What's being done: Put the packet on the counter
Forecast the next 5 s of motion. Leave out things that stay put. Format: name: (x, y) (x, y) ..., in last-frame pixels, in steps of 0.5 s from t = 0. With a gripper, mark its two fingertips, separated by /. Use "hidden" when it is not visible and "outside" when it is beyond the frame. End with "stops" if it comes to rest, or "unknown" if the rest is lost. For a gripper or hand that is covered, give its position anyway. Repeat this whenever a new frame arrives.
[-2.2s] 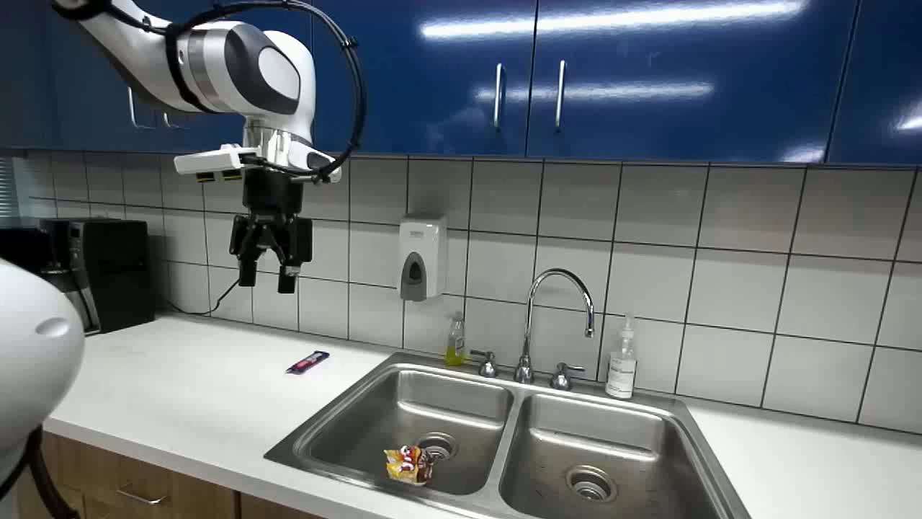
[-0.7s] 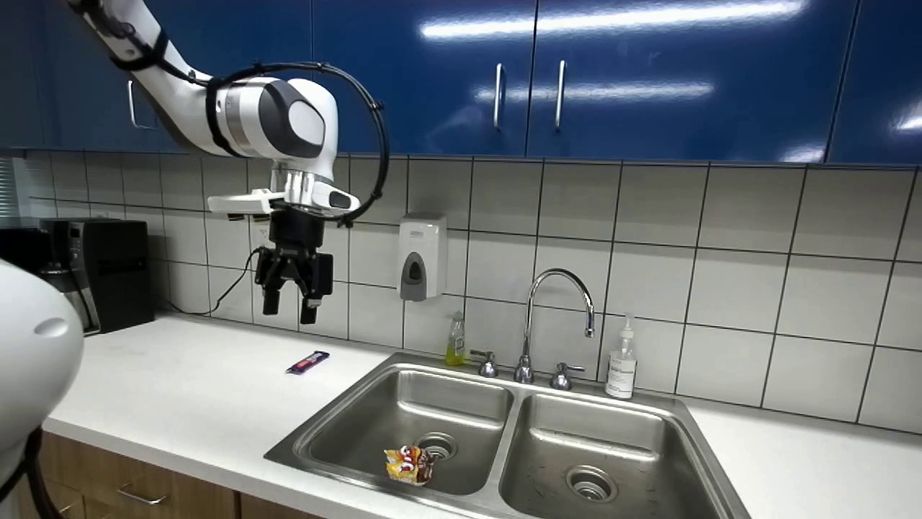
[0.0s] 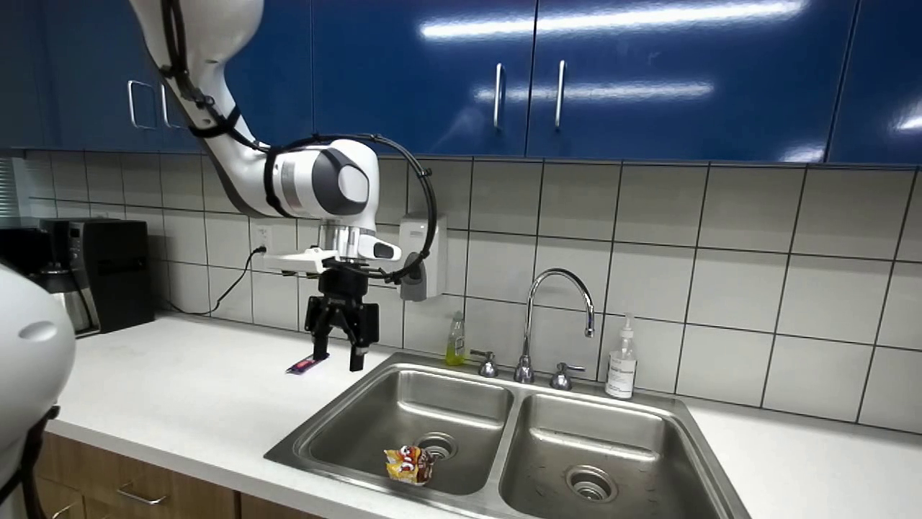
gripper: (357, 370)/(320, 361) (382, 402)/(347, 391) (387, 415)/(355, 405) (399, 419)/(370, 410) (420, 434)/(391, 425) (422, 449)/(390, 442) (428, 460)/(396, 454) (429, 464)/(400, 458) (415, 469)/(404, 467) (407, 467)/(407, 467) (405, 453)/(404, 453)

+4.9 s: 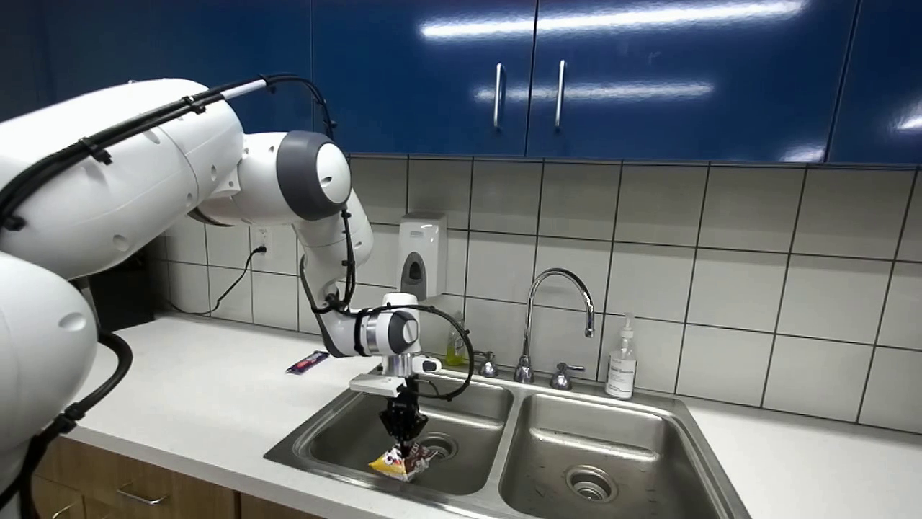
yellow and brown snack packet: (403, 461) (378, 438) (353, 414) (327, 392) (279, 395) (252, 397) (255, 398) (254, 403) stops
gripper: (405, 458)/(404, 458) (406, 416)/(406, 416) (385, 395)/(384, 395) (330, 389)/(330, 389) (281, 392)/(281, 392) (255, 393)/(255, 393) (258, 394)/(257, 394) (257, 400)/(256, 400) (259, 402)/(258, 402) (274, 396)/(256, 397) (287, 369)/(259, 370)

